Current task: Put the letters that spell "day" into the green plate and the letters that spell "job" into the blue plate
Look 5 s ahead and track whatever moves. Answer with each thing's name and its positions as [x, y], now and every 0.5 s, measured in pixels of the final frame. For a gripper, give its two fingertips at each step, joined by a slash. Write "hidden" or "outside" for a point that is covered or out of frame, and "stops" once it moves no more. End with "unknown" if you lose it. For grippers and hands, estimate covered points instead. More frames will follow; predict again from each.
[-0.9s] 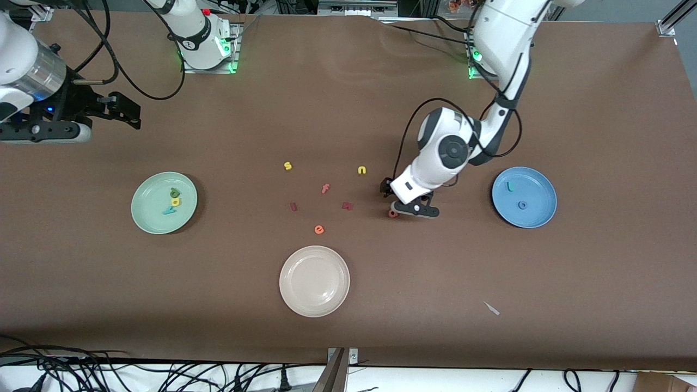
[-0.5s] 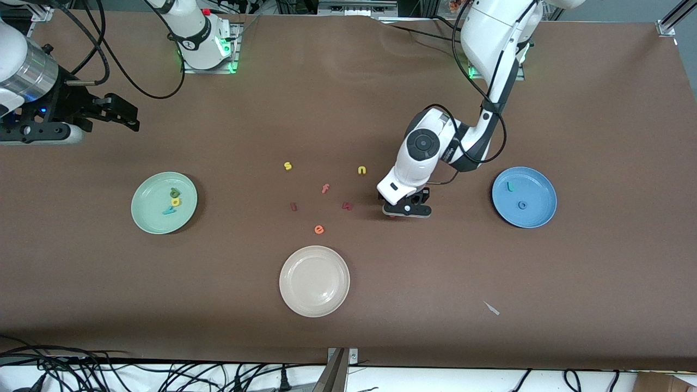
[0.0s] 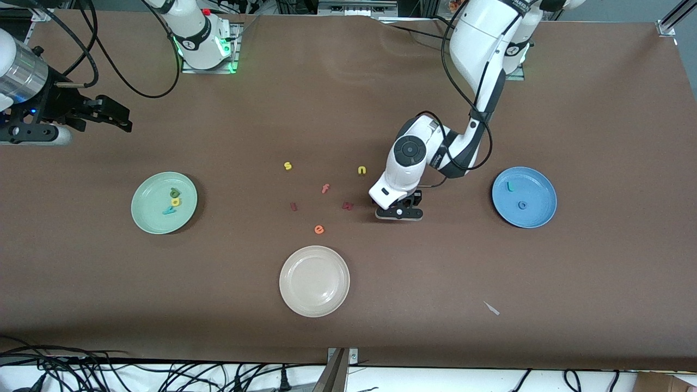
robot's left gripper: [382, 204]/[404, 205] [385, 208]/[400, 209] [387, 211]/[401, 211] [392, 213]/[401, 213] [426, 229]/[436, 229] [482, 212]/[492, 213] [526, 191]/[536, 193] [532, 186]/[555, 190] [535, 183]/[565, 188] [530, 179]/[561, 186] [537, 163]/[569, 171]
robot's right gripper: [87, 128]/[129, 128] [95, 128]/[137, 128] stops

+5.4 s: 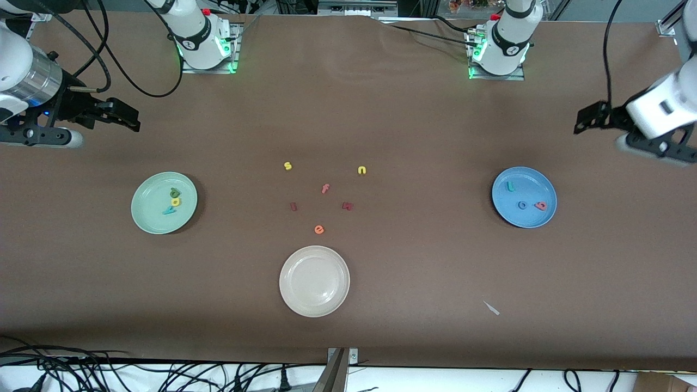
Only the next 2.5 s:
robot's left gripper: [577, 128]/[617, 139] [566, 109]/[608, 119] [569, 113]/[613, 121] [573, 116]/[618, 122] stops

